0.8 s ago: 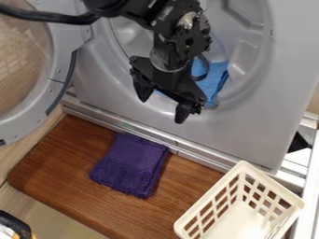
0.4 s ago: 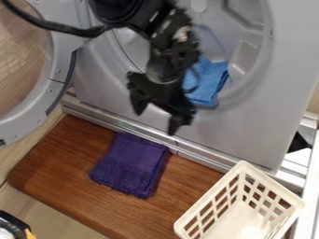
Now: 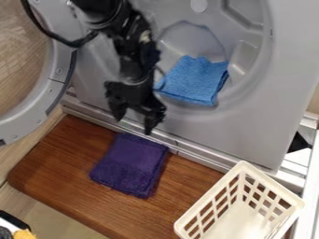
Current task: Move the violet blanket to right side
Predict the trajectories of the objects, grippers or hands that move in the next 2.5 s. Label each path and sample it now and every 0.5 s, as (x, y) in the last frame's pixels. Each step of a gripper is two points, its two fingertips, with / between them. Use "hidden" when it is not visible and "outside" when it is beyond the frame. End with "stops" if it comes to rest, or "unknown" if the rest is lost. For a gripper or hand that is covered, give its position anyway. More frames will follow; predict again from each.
violet folded blanket: (131, 165) (131, 165) (131, 165) (146, 175) (161, 184) (173, 192)
black robot gripper: (119, 121)/(148, 134) (114, 139)/(142, 153) (109, 158)/(137, 171) (126, 166)/(153, 181) (142, 175)/(170, 192) (156, 182)/(183, 200)

